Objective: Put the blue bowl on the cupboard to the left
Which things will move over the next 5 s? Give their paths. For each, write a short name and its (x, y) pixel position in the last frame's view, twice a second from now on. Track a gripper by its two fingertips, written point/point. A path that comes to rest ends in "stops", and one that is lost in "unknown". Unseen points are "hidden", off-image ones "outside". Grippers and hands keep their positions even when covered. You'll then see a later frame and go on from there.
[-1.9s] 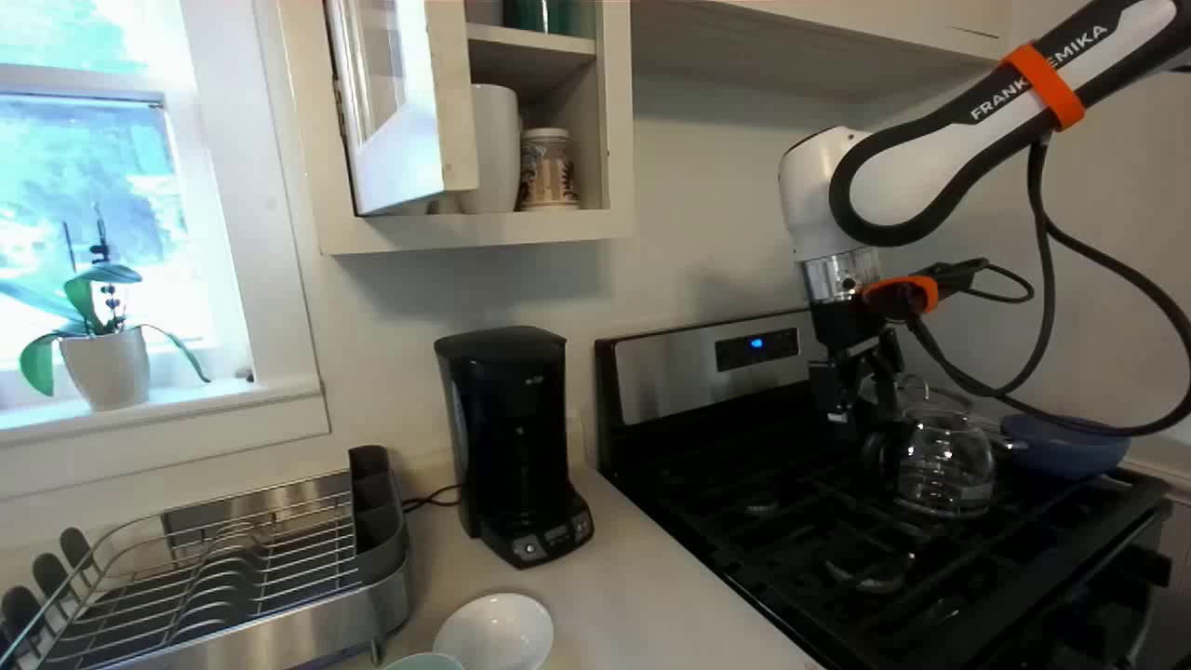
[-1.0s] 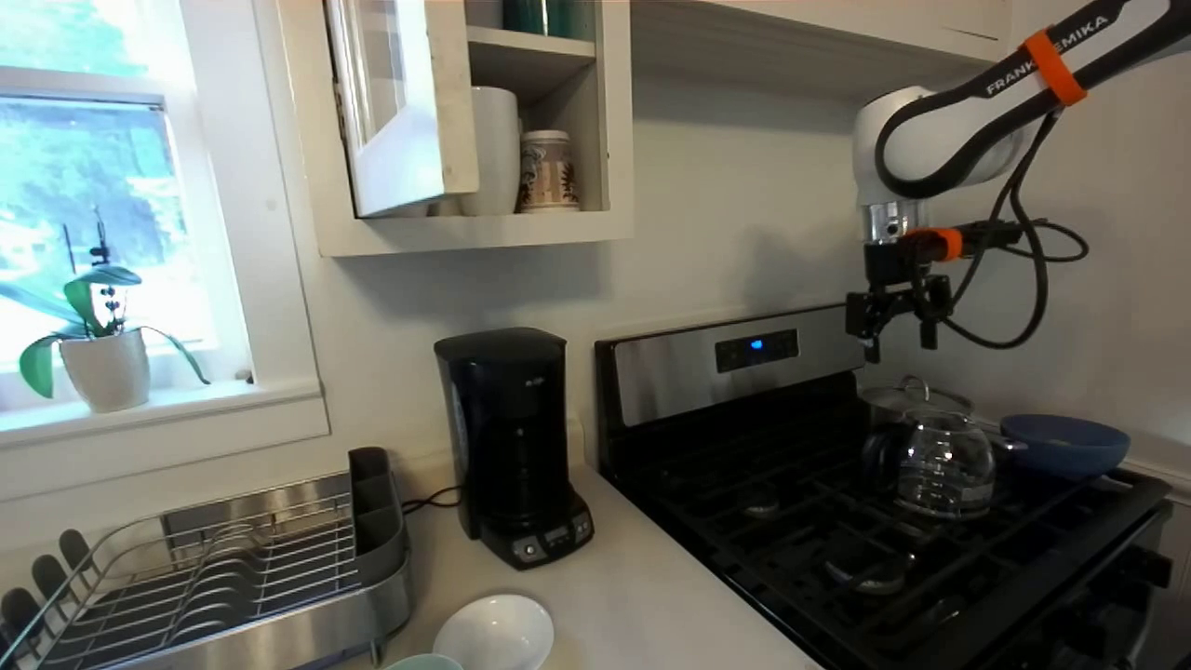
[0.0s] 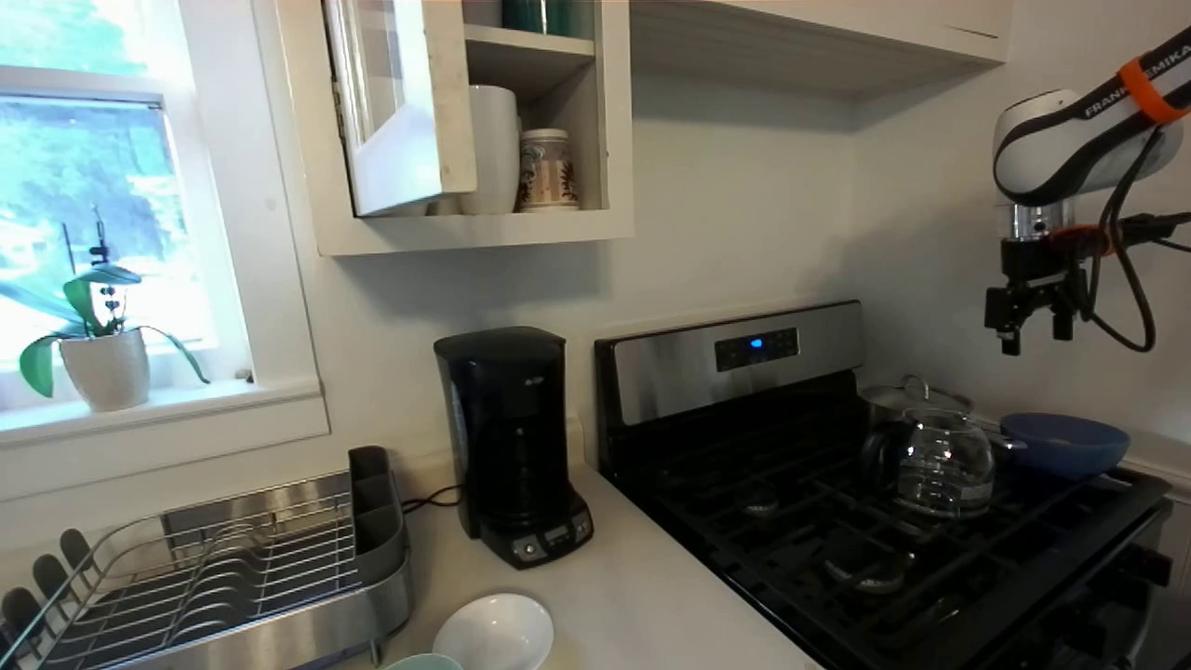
blue bowl: (1063, 445) (1063, 445) (1063, 445) (1063, 445) (1063, 445) (1063, 445) (1063, 445) (1067, 446) (1079, 410) (1054, 365) (1028, 344)
gripper: (1062, 339)/(1014, 354) (1060, 338)/(1012, 353) (1064, 347)/(1022, 356) (1069, 380)/(1027, 385) (1075, 404)/(1032, 411) (1063, 429)/(1021, 438) (1039, 451)/(1017, 457) (1027, 450)/(1025, 451) (1044, 420)/(1041, 421) (1033, 369)/(1032, 370) (1026, 361)/(1026, 363)

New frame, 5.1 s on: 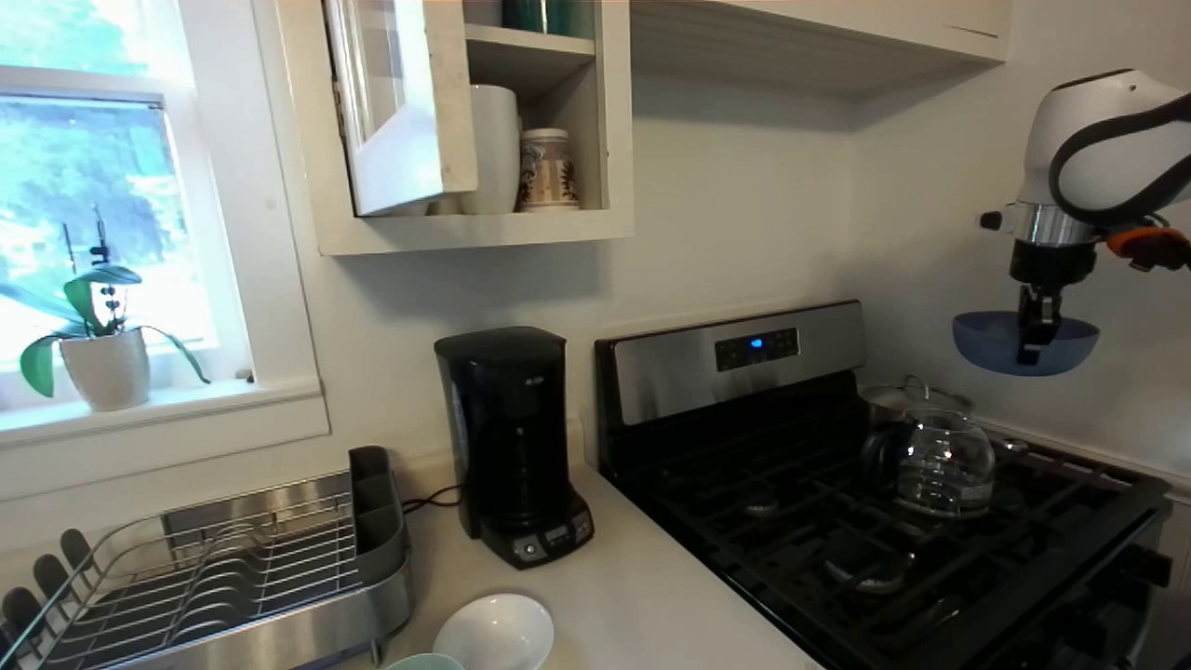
blue bowl: (1025, 342) (1027, 348) (935, 351) (840, 356) (797, 398) (755, 440) (725, 498) (697, 557) (668, 616) (630, 645) (601, 655)
yellow block: hidden hidden hidden (832, 359) hidden hidden hidden hidden (666, 644) (624, 668) (582, 668)
gripper: (1026, 360)/(1026, 362) (1028, 366)/(1028, 368) (963, 366)/(964, 368) (871, 379)/(873, 381) (821, 414)/(825, 416) (819, 461)/(825, 463) (820, 464)/(825, 466) (790, 545)/(795, 546) (745, 625)/(750, 625) (703, 658)/(708, 658) outside

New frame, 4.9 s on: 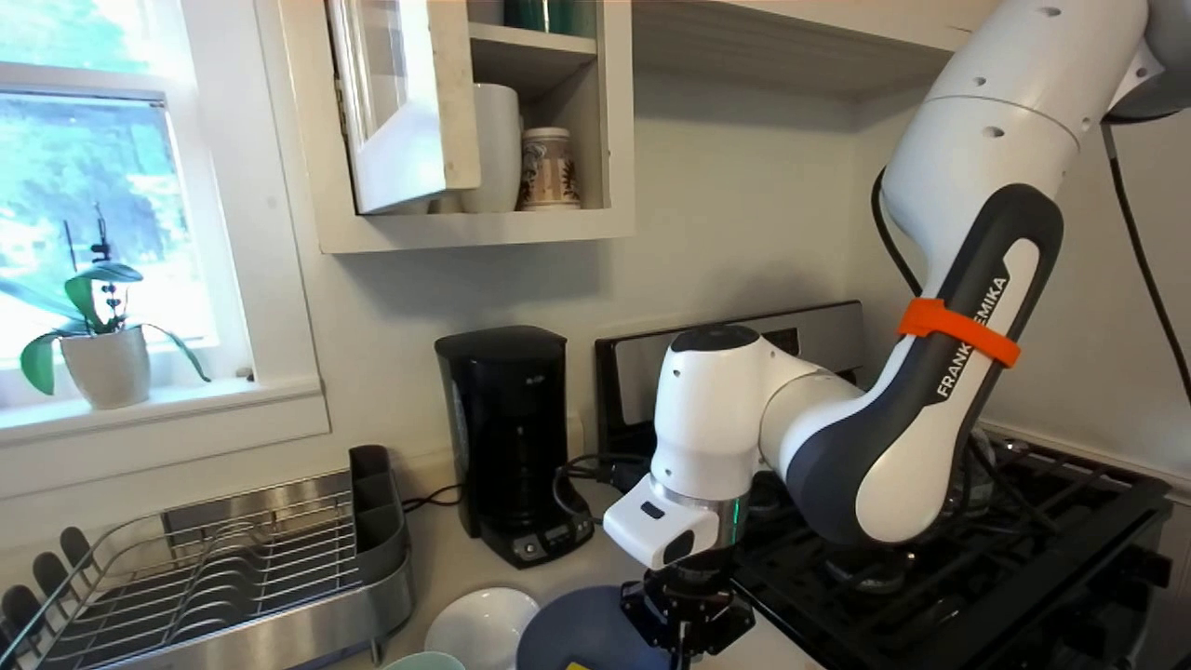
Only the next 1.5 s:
gripper: outside outside (609, 597)/(691, 618) (697, 507)/(778, 536)

